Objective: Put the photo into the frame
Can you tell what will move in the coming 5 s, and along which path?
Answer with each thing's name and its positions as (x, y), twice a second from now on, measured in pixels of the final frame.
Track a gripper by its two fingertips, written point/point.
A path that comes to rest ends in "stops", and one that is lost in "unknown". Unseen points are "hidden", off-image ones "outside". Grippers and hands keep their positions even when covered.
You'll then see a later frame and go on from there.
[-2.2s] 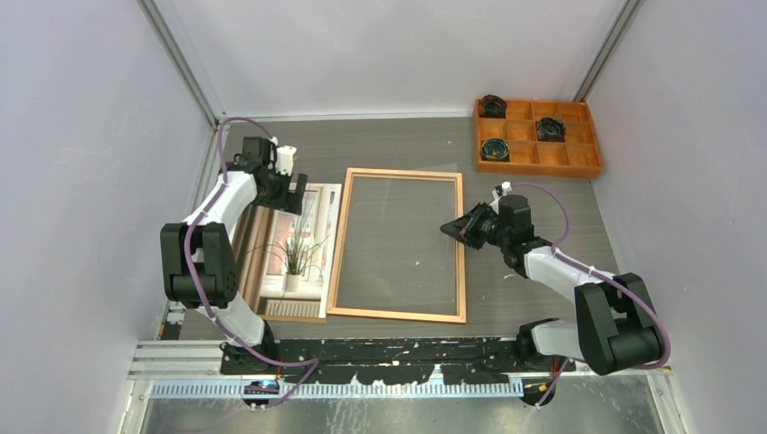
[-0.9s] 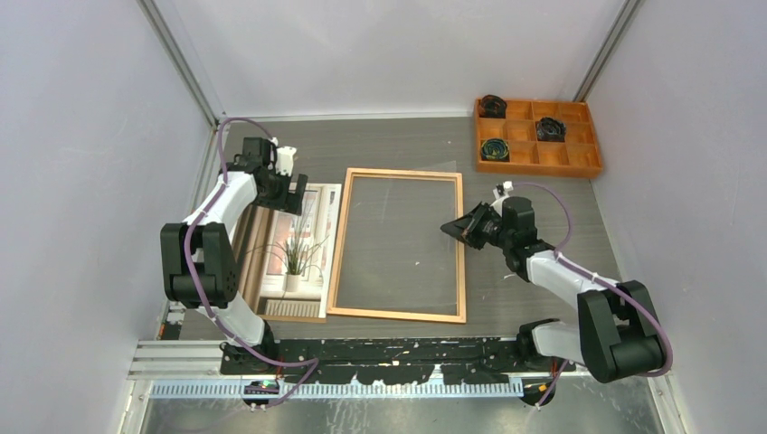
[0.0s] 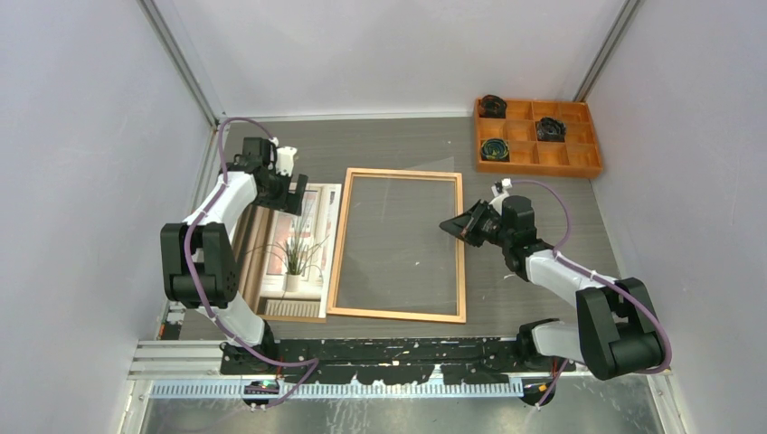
clear glazing sheet: (397, 237) (395, 235) (393, 232) (394, 234) (395, 238) (394, 237) (391, 231) stops
robot's left gripper: (271, 205)/(300, 212) (290, 220)/(317, 230) (302, 222)/(328, 234) stops
robot's right gripper: (442, 225)/(442, 225) (439, 219)/(439, 219) (435, 214)/(435, 214) (432, 214)/(432, 214) (434, 224)/(440, 231) (432, 224)/(439, 232) (425, 213)/(427, 215) (415, 204)/(416, 206) (411, 202)/(412, 204) (413, 205)/(414, 207) (410, 210)/(413, 214)

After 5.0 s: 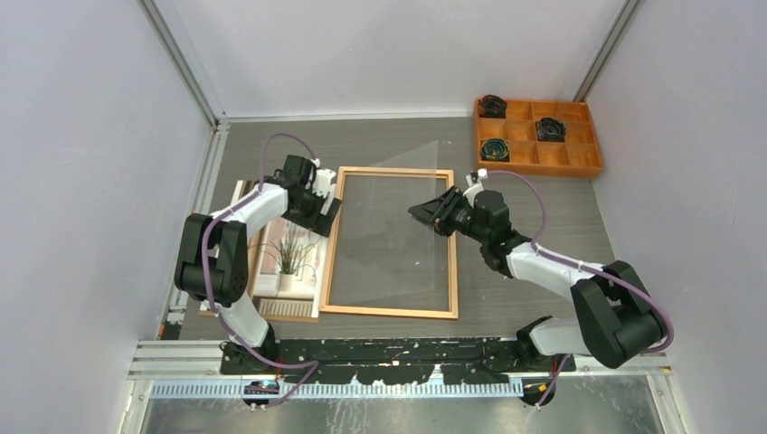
robot's right gripper: (410, 210)/(412, 214) (407, 210)/(414, 218) (405, 217)/(425, 228) (407, 228)/(432, 237) (405, 231)/(434, 238) (408, 236)/(440, 239) (411, 239)/(444, 238) (413, 247)/(446, 243) (415, 246)/(448, 242) (415, 245)/(448, 241) (431, 216)/(464, 223)

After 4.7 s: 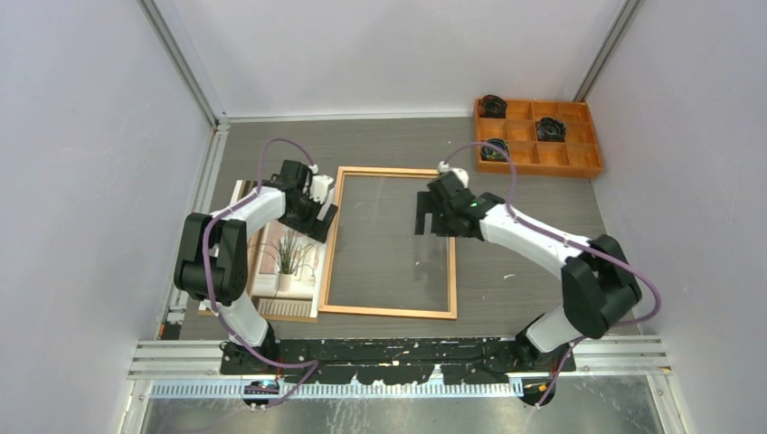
robot's left gripper: (300, 228)/(325, 240) (311, 228)/(335, 243) (283, 193)/(311, 203) (184, 219)/(216, 217) (193, 245)/(224, 244) (209, 245)/(236, 246) (219, 242)/(240, 244) (220, 242)/(240, 244) (221, 241)/(241, 244) (221, 241)/(242, 243) (196, 223)/(225, 224)
robot's right gripper: (421, 229)/(454, 231) (431, 219)/(463, 227) (395, 204)/(426, 212) (306, 228)/(337, 230) (306, 230)/(335, 234) (305, 228)/(332, 232) (304, 229)/(329, 232) (304, 230)/(328, 231) (295, 233)/(319, 231) (298, 225)/(324, 223) (311, 206)/(338, 206)

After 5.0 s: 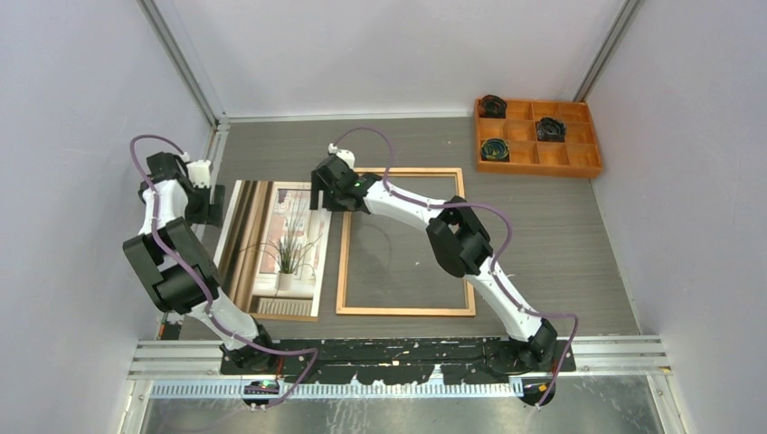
robot's left gripper: (192, 224)/(220, 225) (189, 240)/(215, 240) (193, 239)/(218, 241) stops
robot's right gripper: (312, 206)/(339, 207) (312, 201)/(338, 203) (309, 199)/(332, 201) (309, 204)/(333, 205) (297, 208)/(322, 205) (307, 213)/(333, 211) (309, 218)/(333, 217) (310, 223)/(333, 220) (309, 226)/(333, 222) (307, 225)/(331, 222) (290, 208)/(315, 209)

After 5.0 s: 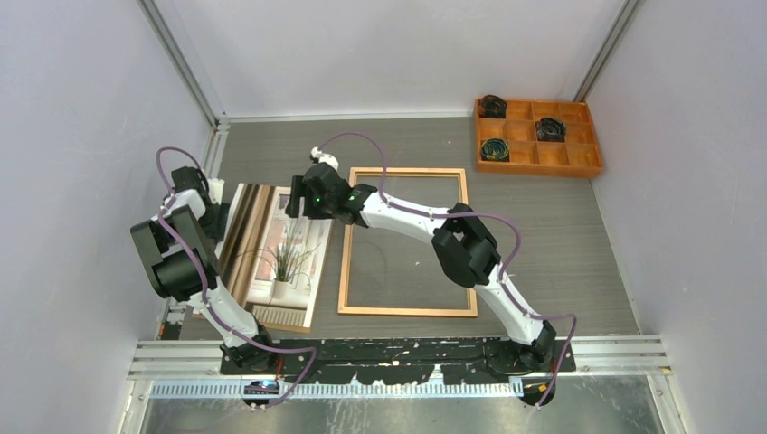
robot's left gripper: (195, 238)/(218, 241) (195, 238)/(218, 241) (195, 238)/(218, 241) (195, 238)/(218, 241) (196, 237)/(219, 241) (209, 238)/(231, 240) (199, 248)/(223, 248) (208, 258)/(230, 259) (219, 248)/(241, 252) (211, 243)/(238, 247) (207, 268)/(232, 272)
robot's right gripper: (289, 210)/(313, 211) (318, 184)/(345, 187) (315, 190)/(341, 193) (314, 194)/(338, 194) (320, 198)/(335, 195) (320, 200)/(348, 199) (311, 229)/(340, 230) (311, 238)/(340, 244) (311, 237)/(338, 246) (313, 247)/(339, 255) (313, 266)/(340, 274)

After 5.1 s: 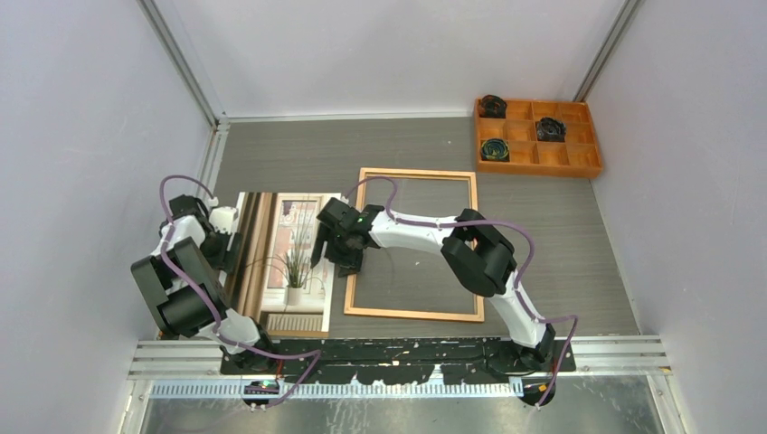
robot's left gripper: (208, 268)/(233, 272) (218, 265)/(235, 271) (217, 263)/(233, 268) (217, 263)/(234, 268) (221, 260)/(238, 265) (212, 235)/(239, 240) (193, 257)/(220, 259) (194, 259)/(221, 262) (193, 259)/(219, 262) (196, 263)/(221, 266) (210, 269)/(234, 273)
robot's right gripper: (313, 267)/(338, 275) (310, 268)/(334, 279) (308, 268)/(329, 278) (307, 268)/(328, 277) (298, 258)/(318, 265) (311, 261)/(340, 263) (314, 265)/(343, 259) (328, 251)/(337, 249) (340, 242)/(340, 242) (336, 234)/(336, 234) (318, 232)/(346, 233)

